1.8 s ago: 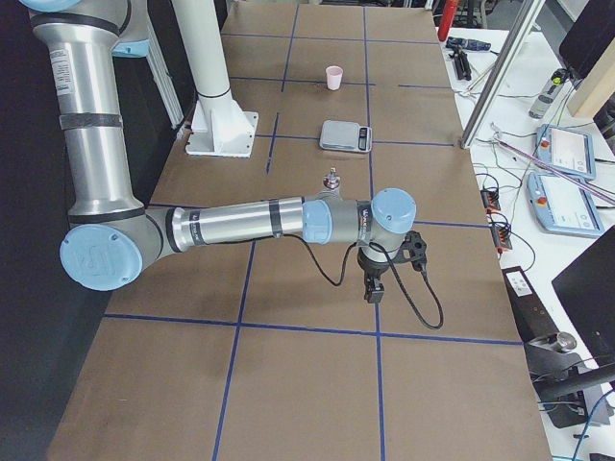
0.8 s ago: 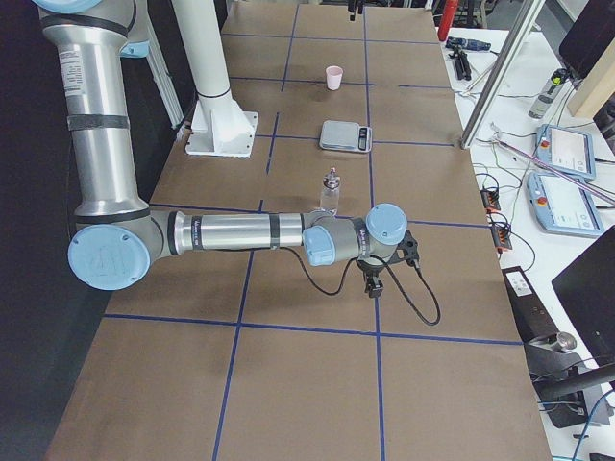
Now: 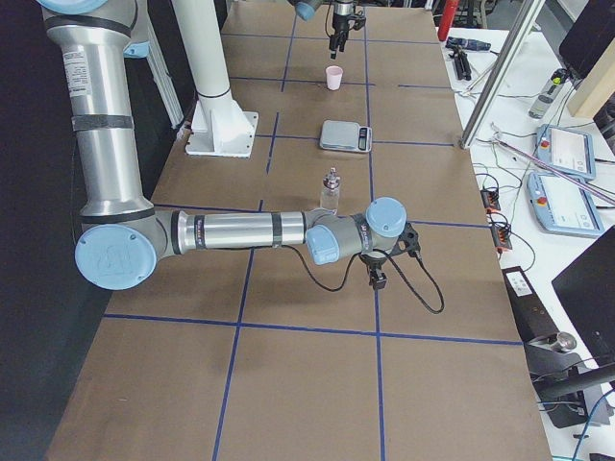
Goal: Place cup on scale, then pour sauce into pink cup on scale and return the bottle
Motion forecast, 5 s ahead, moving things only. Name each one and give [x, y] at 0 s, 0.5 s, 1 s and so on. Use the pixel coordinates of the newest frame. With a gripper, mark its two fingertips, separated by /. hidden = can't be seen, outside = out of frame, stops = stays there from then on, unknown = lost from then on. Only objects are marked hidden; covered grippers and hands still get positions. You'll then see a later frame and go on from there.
pink cup: [333, 78] [333, 78] [333, 78] [333, 78] [333, 78] [337, 86] [341, 96] [342, 107] [339, 119] [339, 123] [340, 124]
robot's left gripper: [341, 53]/[333, 59] [342, 59]/[334, 66] [340, 65]/[333, 72] [337, 70]/[331, 75] [335, 75]/[334, 76] [344, 70]/[344, 70] [344, 84]/[344, 84] [342, 107]/[342, 107] [339, 117]/[339, 117] stops
robot's right gripper: [363, 254]/[372, 282] [361, 254]/[371, 283] [359, 255]/[369, 283] [359, 254]/[368, 283] [359, 254]/[368, 282] [359, 252]/[369, 279] [356, 243]/[369, 269] [346, 240]/[358, 266] [344, 236]/[353, 262] [347, 233]/[353, 260] [345, 228]/[352, 255]

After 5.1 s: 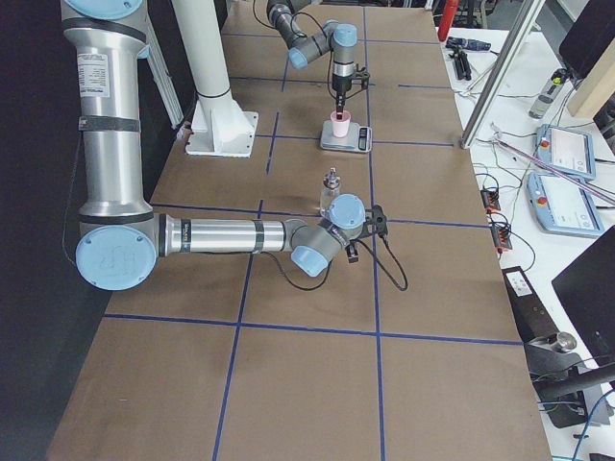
robot's left gripper: [339, 119]/[339, 120] [341, 113]/[341, 117] [349, 95]/[348, 98] [356, 87]/[355, 89] [356, 87]/[356, 89] [356, 86]/[355, 89] [355, 80]/[355, 84] stops
robot's right gripper: [345, 227]/[351, 254] [342, 218]/[350, 244] [330, 207]/[338, 233] [306, 193]/[315, 217] [302, 187]/[309, 209] [306, 184]/[309, 205] [315, 180]/[317, 200] [319, 183]/[320, 202] [323, 186]/[322, 205] [324, 190]/[323, 209] [325, 196]/[324, 214]

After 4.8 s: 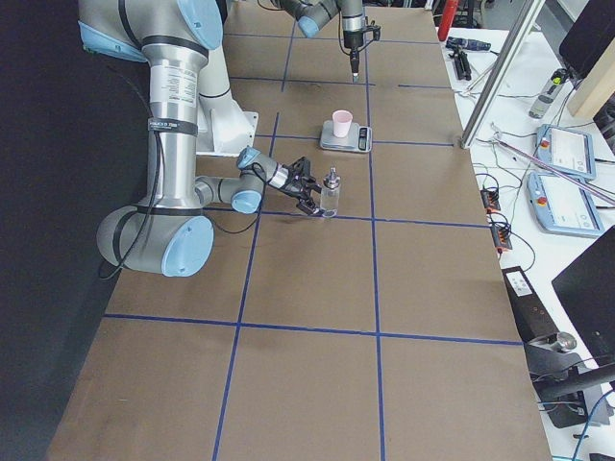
clear glass sauce bottle with metal spout: [330, 195] [330, 195] [330, 195] [330, 195] [331, 194] [331, 194] [335, 183] [340, 168] [344, 154] [346, 137] [347, 134]
robot's left gripper: [356, 79]/[356, 83] [356, 79]/[356, 83] [356, 79]/[356, 83] [357, 78]/[357, 82] [356, 77]/[356, 81] [356, 77]/[356, 81] [356, 77]/[356, 81] [357, 75]/[357, 79] [359, 71]/[359, 75] [361, 68]/[361, 72] [360, 65]/[360, 69]
robot's right gripper: [324, 194]/[324, 213] [326, 195]/[326, 213] [330, 191]/[329, 210] [332, 193]/[331, 212] [336, 193]/[335, 211] [340, 193]/[340, 208] [343, 188]/[343, 200] [349, 172]/[350, 182] [353, 154]/[354, 163] [353, 139]/[356, 145] [354, 136]/[359, 136]

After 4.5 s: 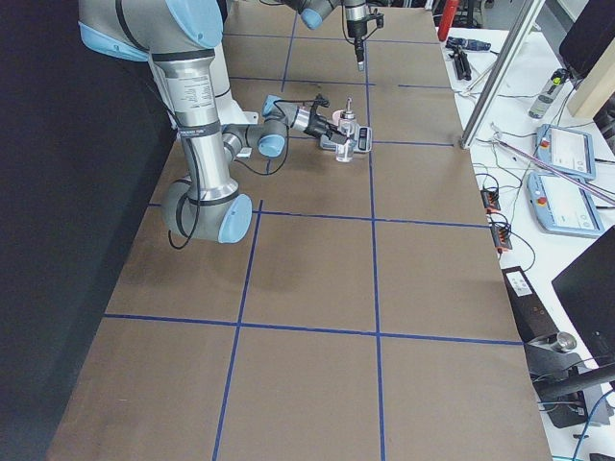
robot's right gripper: [353, 139]/[356, 145] [355, 135]/[359, 135] [354, 142]/[359, 137] [352, 142]/[358, 134] [350, 145]/[356, 136] [352, 145]/[358, 133] [354, 143]/[360, 129] [355, 141]/[362, 127] stops

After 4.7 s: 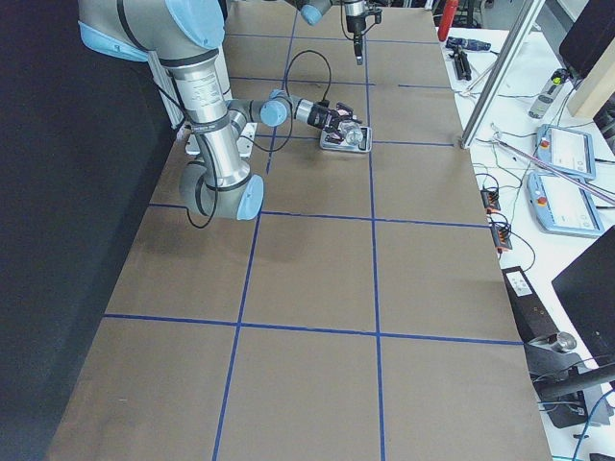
clear glass sauce bottle with metal spout: [351, 132] [350, 132] [350, 132] [349, 134] [347, 139] [345, 144] [343, 154] [343, 181] [343, 184] [343, 187] [343, 189]
robot's right gripper: [356, 141]/[362, 125] [356, 139]/[362, 123] [357, 138]/[363, 123] [357, 143]/[362, 131] [354, 145]/[359, 138] [351, 145]/[355, 145] [349, 158]/[353, 166] [351, 180]/[353, 191] [352, 182]/[353, 195] [354, 185]/[354, 198] [353, 188]/[353, 201]

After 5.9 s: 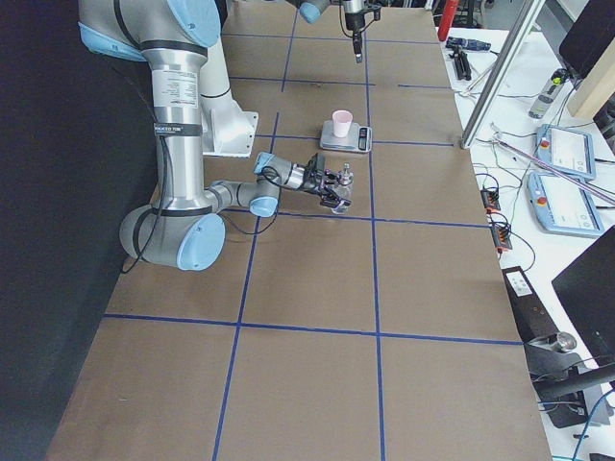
robot's left gripper: [360, 60]/[359, 64] [360, 60]/[359, 64] [360, 59]/[359, 63] [360, 60]/[359, 63] [360, 60]/[359, 64] [360, 60]/[359, 64] [360, 60]/[359, 64] [359, 59]/[359, 63] [359, 60]/[359, 64] [360, 59]/[359, 64] [367, 44]/[365, 49]
robot's right gripper: [351, 190]/[351, 204] [350, 193]/[349, 206] [349, 193]/[348, 206] [347, 193]/[346, 210] [345, 188]/[344, 207] [335, 188]/[335, 208] [324, 189]/[325, 209] [313, 197]/[315, 218] [307, 209]/[309, 230] [320, 232]/[324, 254] [356, 260]/[362, 288]

